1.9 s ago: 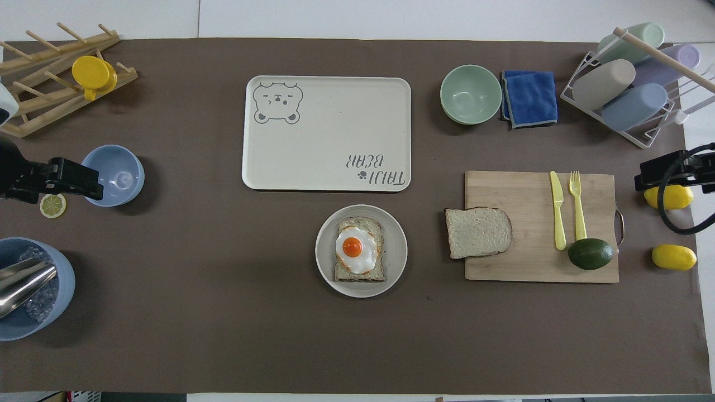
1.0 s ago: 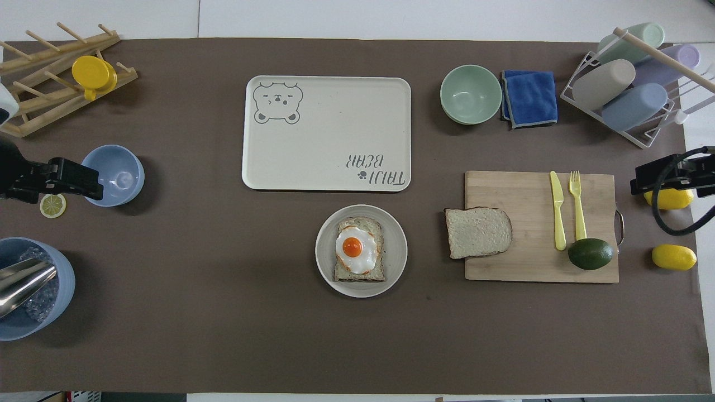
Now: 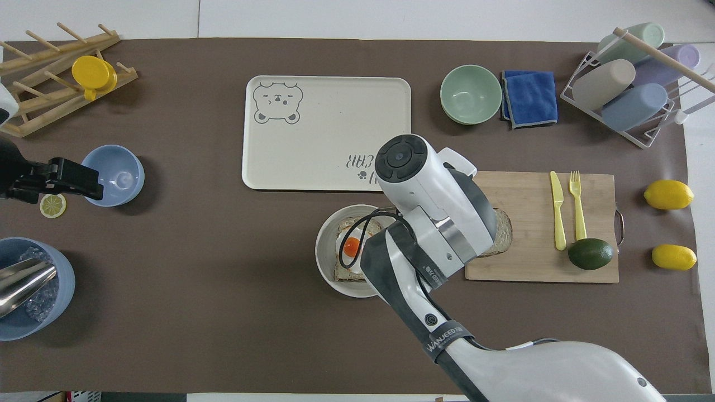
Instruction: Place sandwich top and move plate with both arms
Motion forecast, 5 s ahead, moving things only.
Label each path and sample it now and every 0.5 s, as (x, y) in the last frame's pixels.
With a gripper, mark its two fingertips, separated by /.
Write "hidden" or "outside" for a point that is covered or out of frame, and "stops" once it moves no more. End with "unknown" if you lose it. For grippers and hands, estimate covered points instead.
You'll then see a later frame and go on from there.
plain bread slice: (478, 232) (478, 232) (478, 232) (478, 232) (434, 229) (410, 229) (362, 237) stops
robot's left gripper: (96, 191)/(34, 195) (96, 191)/(34, 195) (96, 191)/(34, 195) (96, 191)/(34, 195) (96, 191)/(34, 195) (96, 191)/(34, 195) (96, 191)/(34, 195) (96, 191)/(34, 195) (96, 191)/(34, 195) (132, 202)/(72, 203) (255, 230)/(205, 232)
robot's right gripper: (466, 224)/(424, 227) (475, 231)/(436, 236) (476, 237)/(445, 243) (472, 244)/(452, 248) (441, 240)/(436, 242) (377, 243)/(374, 244) (352, 252)/(348, 252) (350, 254)/(327, 258) (440, 210)/(386, 212) (628, 187)/(564, 181) (689, 188)/(624, 186)

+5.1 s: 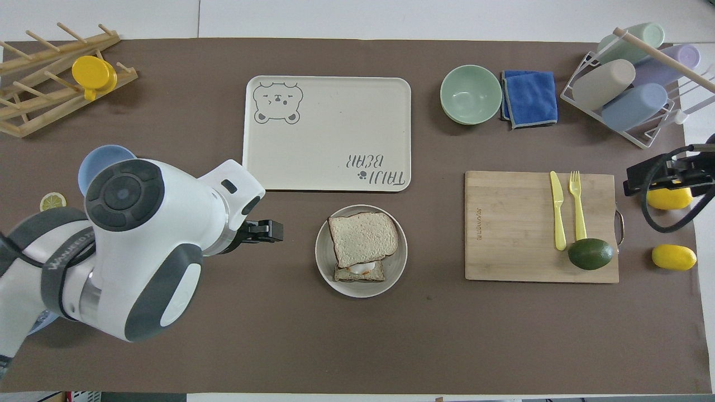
plain bread slice: (363, 238) (363, 238) (363, 238) (363, 238) (363, 238) (363, 238) (364, 239) (361, 225) (347, 192) (338, 142) (338, 108)
round white plate: (361, 250) (361, 250) (361, 250) (361, 250) (361, 250) (361, 250) (361, 251) (357, 239) (345, 208) (338, 159) (338, 124)
bread slice with fried egg: (360, 250) (360, 250) (360, 250) (360, 250) (360, 250) (360, 250) (360, 251) (355, 239) (343, 208) (337, 161) (337, 127)
robot's left gripper: (267, 233)/(218, 235) (308, 234)/(267, 238) (322, 246)/(285, 250) (326, 249)/(298, 252) (326, 252)/(306, 254) (324, 254)/(312, 255) (320, 253)/(318, 253) (317, 248)/(315, 248) (294, 206)/(293, 206) (287, 154)/(285, 154) (299, 134)/(298, 134)
robot's right gripper: (692, 188)/(628, 187) (711, 193)/(648, 192) outside/(667, 195) outside/(657, 195) outside/(654, 195) outside/(659, 188) outside/(658, 182) outside/(657, 182) outside/(657, 181) outside/(654, 178) outside/(654, 178)

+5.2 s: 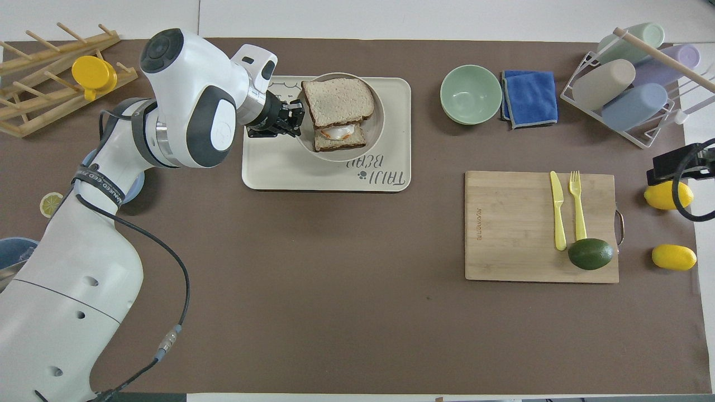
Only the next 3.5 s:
plain bread slice: (337, 102) (329, 105) (321, 108) stops
round white plate: (338, 117) (331, 120) (322, 124) stops
bread slice with fried egg: (337, 121) (330, 123) (322, 126) stops
robot's left gripper: (294, 127)/(292, 128) (281, 132)/(280, 133) (284, 131)/(274, 136) (254, 106)/(217, 123) (204, 112)/(155, 125) (149, 160)/(87, 166) (116, 209)/(52, 212) (117, 211)/(51, 213)

